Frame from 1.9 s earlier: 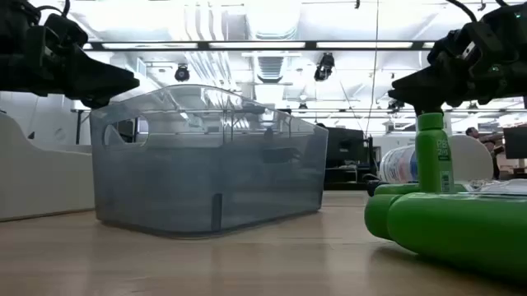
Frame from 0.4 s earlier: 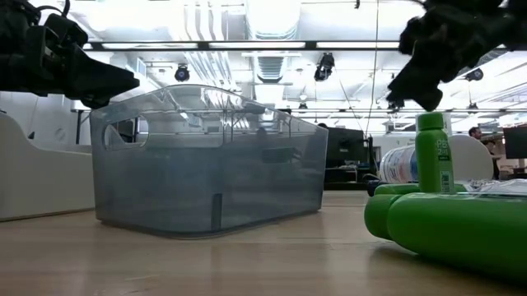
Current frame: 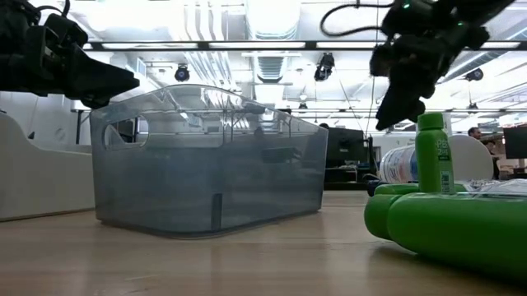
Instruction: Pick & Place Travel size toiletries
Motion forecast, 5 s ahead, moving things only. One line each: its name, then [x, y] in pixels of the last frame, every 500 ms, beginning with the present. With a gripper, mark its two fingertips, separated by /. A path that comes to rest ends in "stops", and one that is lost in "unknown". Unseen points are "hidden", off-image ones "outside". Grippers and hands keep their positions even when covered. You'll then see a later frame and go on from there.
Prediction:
black toiletry tube: [394, 188] [394, 188] [394, 188] [398, 188] [390, 175] [377, 153] [363, 131] [331, 95] [322, 72] [318, 48] [317, 23]
robot's left gripper: [140, 97]/[134, 92] [140, 98]/[134, 92] [140, 97]/[134, 92] [140, 98]/[134, 92] [140, 98]/[134, 92] [140, 98]/[134, 92] [140, 97]/[134, 92] [142, 78]/[137, 68] [146, 66]/[140, 57] [182, 54]/[176, 50] [271, 44]/[274, 46]
robot's right gripper: [377, 121]/[377, 130] [375, 158]/[379, 162] [385, 176]/[388, 177] [392, 193]/[395, 194] [400, 194]/[401, 194] [386, 167]/[387, 168] [346, 129]/[348, 132] [319, 93]/[320, 95] [309, 65]/[310, 68] [306, 30]/[307, 34] [311, 5]/[311, 11]

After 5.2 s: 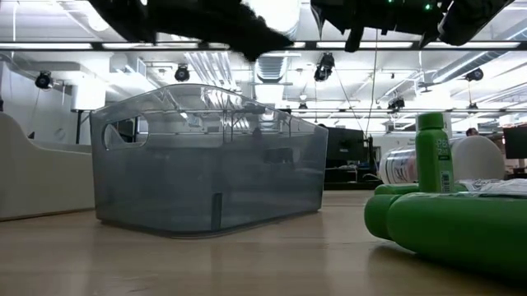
black toiletry tube: [317, 13] [314, 13] [310, 12] [306, 15] [301, 19] [300, 30] [294, 49] [265, 73] [239, 87] [234, 102] [237, 100]
robot's left gripper: [287, 32]/[293, 36] [309, 18]/[318, 21] [309, 12]/[319, 13] [309, 8]/[319, 8] [307, 20]/[311, 21] [305, 33]/[305, 33] [278, 65]/[278, 65] [242, 78]/[242, 78] [212, 86]/[211, 86] [214, 94]/[213, 95] [218, 90]/[217, 91]
robot's right gripper: [312, 2]/[313, 6] outside outside outside outside/[302, 2] [300, 5]/[301, 16] [300, 16]/[303, 33] [300, 44]/[305, 61] [309, 72]/[313, 84] [312, 78]/[314, 85] [313, 81]/[315, 86]

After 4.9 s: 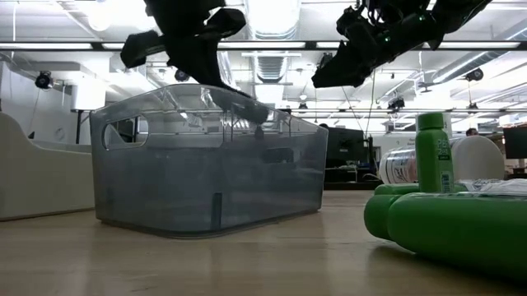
black toiletry tube: [237, 104] [235, 86] [207, 82] [164, 93] [151, 93] [138, 119] [125, 145] [127, 148] [128, 151] stops
translucent gray plastic bin: [208, 164] [208, 164] [208, 164] [208, 164] [207, 164] [200, 164] [194, 164] stops
robot's left gripper: [219, 91]/[218, 91] [207, 78]/[206, 78] [182, 77]/[182, 75] [134, 60]/[134, 57] [125, 66]/[126, 64] [113, 72]/[114, 70] [97, 91]/[102, 82] [140, 81]/[143, 69] [168, 81]/[164, 74] [169, 84]/[164, 80] [175, 59]/[169, 55]
robot's right gripper: [313, 80]/[314, 86] [313, 81]/[315, 87] [313, 81]/[315, 87] [315, 86]/[317, 91] [316, 88]/[318, 93] [316, 88]/[317, 93] [316, 88]/[317, 93] [316, 89]/[317, 93] [324, 100]/[324, 103] [331, 105]/[332, 109] [365, 117]/[365, 121]

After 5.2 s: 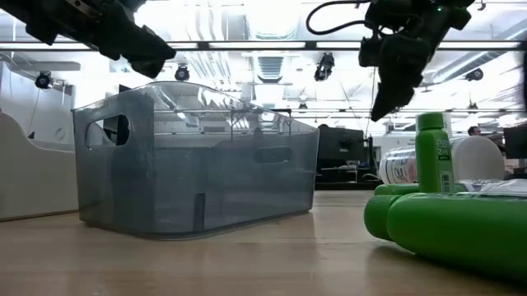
dark gray toiletry tube: hidden hidden hidden hidden hidden hidden [437, 163] [393, 109] [347, 37] [325, 13] [303, 10]
robot's left gripper: [174, 54]/[168, 50] [178, 57]/[173, 53] [178, 56]/[173, 52] [178, 57]/[173, 52] [178, 57]/[173, 52] [178, 57]/[173, 53] [178, 57]/[173, 53] [181, 50]/[176, 46] [214, 28]/[211, 24] [256, 23]/[258, 23] [290, 28]/[301, 28]
robot's right gripper: [374, 115]/[374, 119] [400, 122]/[399, 128] [421, 138]/[416, 146] [431, 164]/[424, 170] [434, 173]/[424, 177] [445, 199]/[434, 200] [433, 188]/[427, 189] [377, 107]/[374, 110] [331, 26]/[331, 30] [317, 3]/[318, 8] outside/[296, 2]

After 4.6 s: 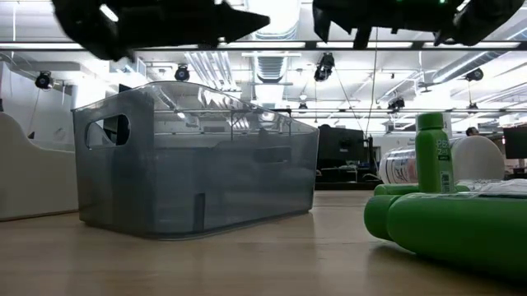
dark gray toiletry tube: [322, 11] [298, 10] [295, 11] [291, 15] [272, 29] [234, 43] [233, 56] [244, 55] [254, 52] [258, 53] [263, 53]
robot's left gripper: [267, 20]/[270, 20] [289, 32]/[301, 32] [286, 32]/[296, 28] [289, 34]/[290, 34] [270, 49]/[271, 49] [215, 60]/[215, 60] [194, 69]/[194, 68] [219, 66]/[219, 65] [228, 62]/[228, 62] [234, 64]/[234, 62] [236, 54]/[233, 47]
robot's right gripper: [314, 2]/[315, 7] outside/[293, 3] outside/[288, 3] outside/[289, 6] [292, 19]/[296, 30] [307, 64]/[311, 74] [307, 46]/[302, 61] [290, 42]/[283, 58] [274, 44]/[269, 57] [277, 48]/[274, 54] [281, 47]/[278, 54]

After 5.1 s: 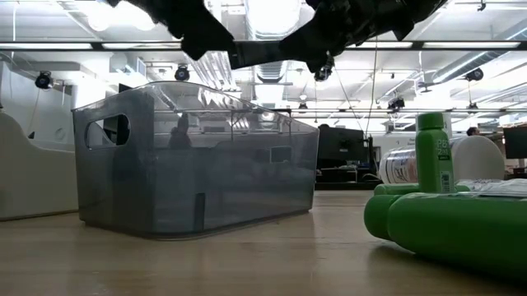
dark gray toiletry tube: [263, 53] [261, 46] [258, 40] [256, 36] [256, 43] [254, 68] [238, 61] [231, 53] [218, 70] [212, 92] [194, 124]
robot's left gripper: [233, 47]/[231, 40] [216, 45]/[213, 36] [230, 48]/[229, 39] [235, 46]/[234, 37] [235, 42]/[234, 41] [236, 69]/[236, 69] [219, 50]/[219, 50] [207, 40]/[207, 40] [197, 53]/[197, 53] [203, 56]/[203, 55] [184, 106]/[183, 106]
robot's right gripper: [282, 45]/[278, 52] [275, 34]/[273, 42] [274, 29]/[272, 37] [274, 29]/[271, 37] [274, 28]/[271, 39] [284, 47]/[279, 61] [299, 69]/[292, 84] [304, 70]/[295, 86] [306, 88]/[300, 104] [311, 105]/[307, 115] [316, 112]/[312, 121]

